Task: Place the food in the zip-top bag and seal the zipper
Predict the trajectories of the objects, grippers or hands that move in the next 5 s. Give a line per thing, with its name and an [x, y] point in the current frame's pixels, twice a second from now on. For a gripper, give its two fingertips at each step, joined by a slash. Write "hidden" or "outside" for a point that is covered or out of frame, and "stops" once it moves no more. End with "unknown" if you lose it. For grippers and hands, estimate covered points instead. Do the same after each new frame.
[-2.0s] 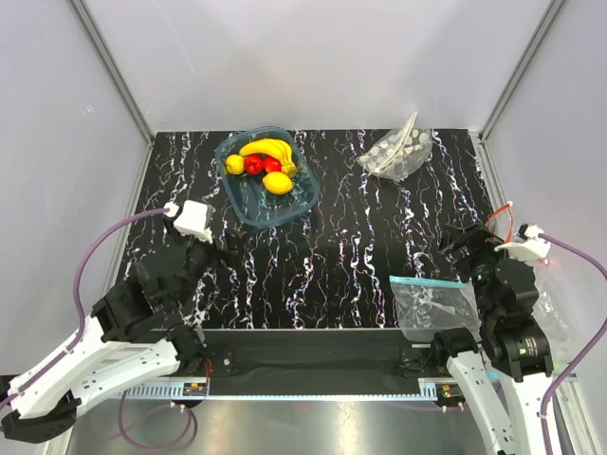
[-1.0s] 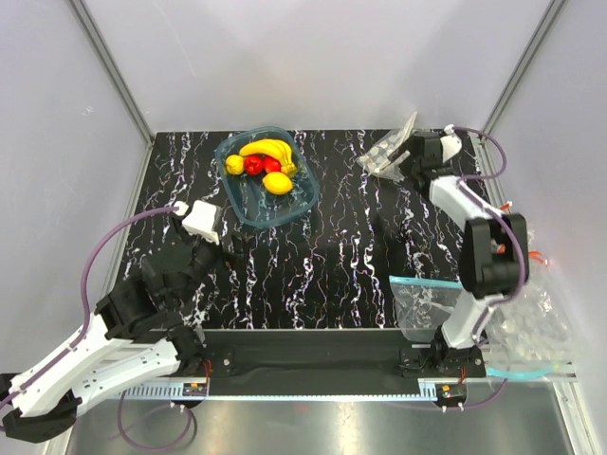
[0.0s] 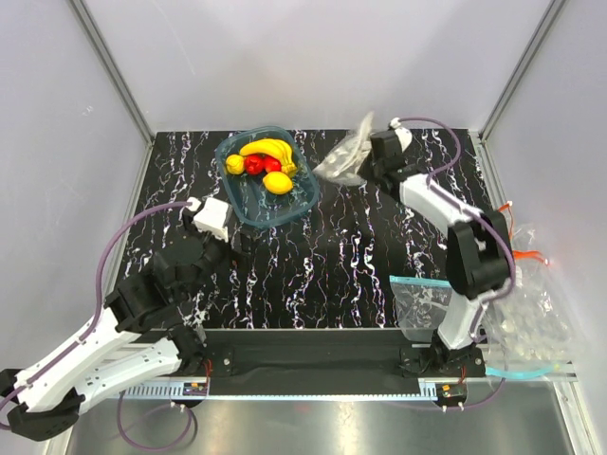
clear zip-top bag with white dots: [350, 157] [336, 244] [341, 269] [341, 269] [341, 269] [341, 273] [341, 274] [342, 267] [340, 256] [336, 254] [335, 256]
robot's left gripper: [223, 224]/[259, 238] [237, 229]/[271, 245] [268, 246]/[296, 257] [296, 265]/[315, 271] [309, 270]/[320, 274] [319, 278]/[322, 279] [320, 280]/[321, 281] [317, 278]/[318, 278] [299, 244]/[318, 252] [301, 233]/[322, 240] [300, 226]/[314, 229]
robot's right gripper: [364, 170]/[364, 170] [353, 253]/[362, 254] [366, 265]/[374, 265] [351, 264]/[357, 264] [340, 262]/[345, 262] [335, 262]/[340, 262] [337, 268]/[343, 267] [337, 261]/[337, 261] [338, 252]/[338, 252] [330, 252]/[330, 252] [331, 254]/[331, 254]

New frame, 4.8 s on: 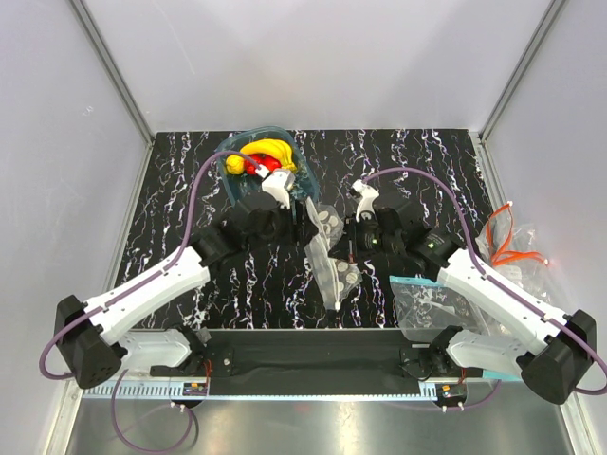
clear zip-top bag with white dots: [333, 254] [339, 258] [342, 260] [342, 260] [341, 259] [334, 259] [333, 242] [346, 231] [348, 227] [344, 226] [344, 223]
robot's left gripper: [298, 225]/[317, 229] [301, 227]/[317, 230] [309, 227]/[323, 230] [306, 226]/[317, 228] [305, 227]/[310, 228] [310, 232]/[310, 232] [305, 223]/[305, 223] [300, 221]/[304, 221] [311, 221]/[325, 223] [301, 229]/[303, 229] [289, 220]/[313, 224]
robot's right gripper: [330, 253]/[330, 253] [330, 255]/[330, 255] [329, 258]/[329, 258] [329, 257]/[329, 257] [330, 257]/[330, 257] [336, 255]/[339, 254] [341, 248]/[341, 248] [354, 226]/[354, 226] [340, 227]/[340, 227] [356, 223]/[356, 223] [359, 223]/[359, 223]

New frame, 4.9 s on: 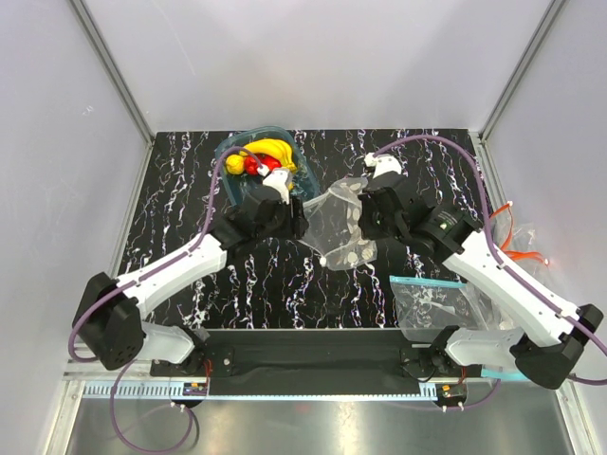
clear zip-top bag with white dots: [341, 225] [356, 215] [370, 206] [372, 211] [373, 216] [372, 216] [372, 216] [371, 216] [370, 216] stops
yellow lemon: [278, 183] [278, 183] [278, 183] [278, 183] [278, 183] [282, 188] [287, 199] [290, 199] [290, 200] [284, 204] [289, 191]
robot's left gripper: [289, 221]/[307, 224] [292, 216]/[319, 223] [265, 194]/[290, 189] [261, 197]/[283, 179] [262, 185]/[278, 164] [267, 187]/[274, 178] [260, 187]/[280, 168] [266, 194]/[294, 188] [273, 194]/[301, 192] [272, 205]/[297, 203] [277, 203]/[297, 202]
robot's right gripper: [361, 222]/[361, 222] [366, 223]/[366, 223] [383, 204]/[383, 204] [387, 212]/[387, 212] [389, 214]/[389, 214] [387, 214]/[387, 214] stops

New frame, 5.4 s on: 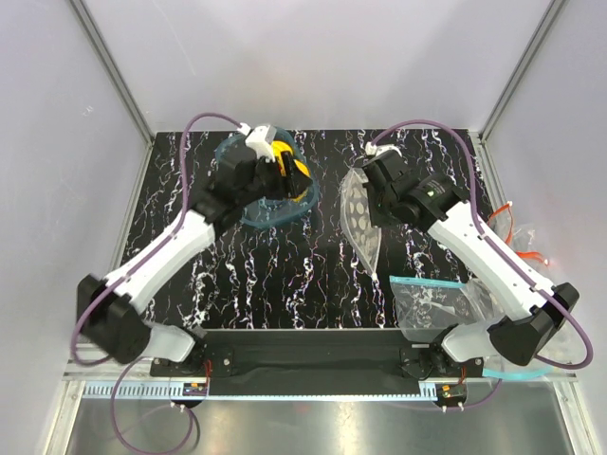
clear zip-top bag with white dots: [363, 218] [365, 224] [372, 229] [368, 235] [365, 240] [365, 242] [365, 242] [365, 242] [365, 242] [365, 242] [352, 236]
yellow lemon: [297, 173] [328, 193] [354, 211] [368, 236] [378, 255] [380, 255] [380, 255] [380, 255] [380, 255] [380, 255] [367, 251]
yellow banana bunch: [271, 154] [271, 154] [271, 154] [271, 154] [271, 154] [271, 154] [271, 154] [272, 153] [272, 153] [269, 144] [289, 154]
glossy red pepper: hidden hidden [253, 165] [253, 165] [253, 165] [253, 165] [253, 165] hidden hidden [259, 188] hidden
robot's left gripper: [292, 182]/[311, 182] [337, 208]/[351, 217] [351, 212]/[367, 219] [344, 212]/[370, 220] [329, 210]/[360, 221] [249, 178]/[280, 172] [257, 182]/[282, 175] [280, 180]/[296, 173] [290, 164]/[293, 162] [282, 158]/[287, 157] [282, 154]/[286, 154]
robot's right gripper: [377, 217]/[377, 217] [371, 220]/[371, 220] [370, 222]/[370, 222] [370, 223]/[370, 223] [372, 229]/[372, 229] [373, 231]/[373, 231] [373, 231]/[373, 231] [372, 230]/[372, 230] [372, 229]/[372, 229] [371, 230]/[371, 230] [363, 224]/[363, 224]

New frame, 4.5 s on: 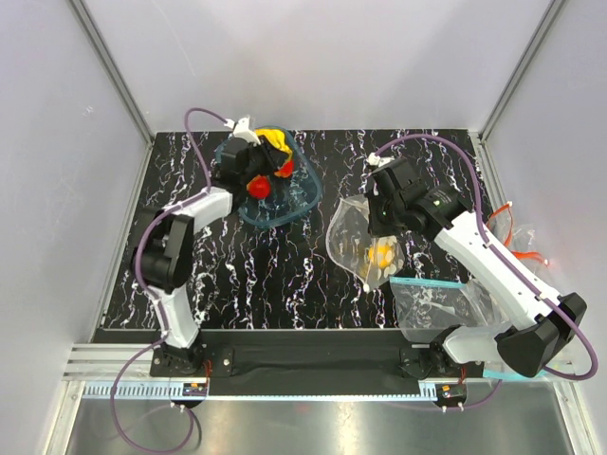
clear zip-top bag with white dots: [365, 242] [352, 236] [340, 230] [340, 227] [339, 223] [347, 231] [351, 230] [357, 241] [355, 237] [353, 235] [358, 244]
yellow lemon: [380, 255] [366, 250] [354, 246] [350, 247] [346, 251] [355, 258] [358, 257] [360, 268] [357, 268] [347, 265] [347, 273]
yellow banana bunch: [268, 142] [290, 155] [310, 172] [323, 208] [337, 219] [343, 219] [344, 225] [348, 236] [350, 230] [349, 230] [354, 240]
robot's left gripper: [282, 155]/[287, 154] [283, 154]/[287, 155] [316, 201]/[318, 205] [331, 243]/[332, 246] [342, 245]/[343, 247] [347, 243]/[347, 247] [345, 246]/[345, 248] [348, 256]/[348, 255] [351, 248]/[351, 248] [355, 251]/[357, 252] [338, 248]/[355, 255]
robot's right gripper: [371, 230]/[371, 230] [362, 224]/[362, 224] [351, 219]/[351, 219] [350, 215]/[350, 215] [356, 215]/[356, 215] [359, 223]/[359, 223] [366, 227]/[366, 227] [368, 229]/[368, 229] [362, 230]/[362, 230] stops

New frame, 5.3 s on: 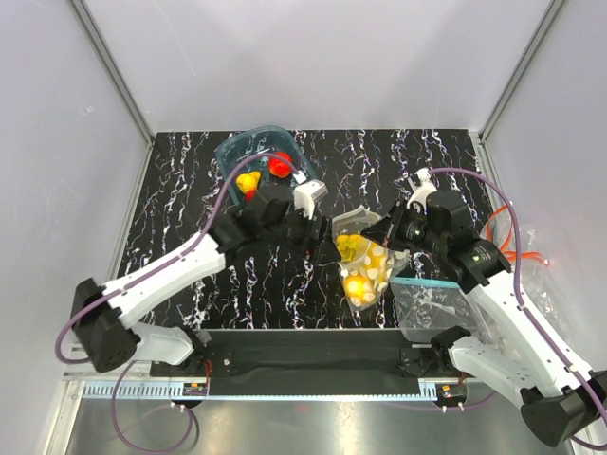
clear zip-top bag with white dots: [366, 257] [363, 248] [360, 247] [363, 247] [363, 248] [362, 249] [365, 246] [373, 239] [373, 239] [368, 241] [365, 243]
yellow lemon: [358, 287] [364, 278] [359, 277] [359, 277] [357, 279] [355, 279] [363, 278] [379, 273] stops
yellow banana bunch: [360, 251] [362, 245] [359, 244] [361, 244] [359, 246] [358, 247] [363, 247] [373, 244] [373, 242] [370, 241] [368, 240]
robot's left gripper: [320, 245]/[341, 257] [300, 261]/[324, 275] [306, 248]/[329, 254] [308, 241]/[324, 242] [313, 229]/[329, 230] [316, 232]/[327, 232] [337, 209]/[337, 209] [352, 224]/[352, 224] [345, 238]/[350, 238] [281, 208]/[307, 213] [243, 187]/[275, 192]
robot's right gripper: [363, 232]/[363, 232] [364, 225]/[364, 225] [364, 225]/[364, 225] [364, 225]/[364, 225] [364, 225]/[364, 225] [363, 225]/[363, 225] [369, 218]/[369, 218] [380, 210]/[380, 210] [381, 219]/[381, 219] [375, 222]/[375, 222] [372, 222]/[372, 222]

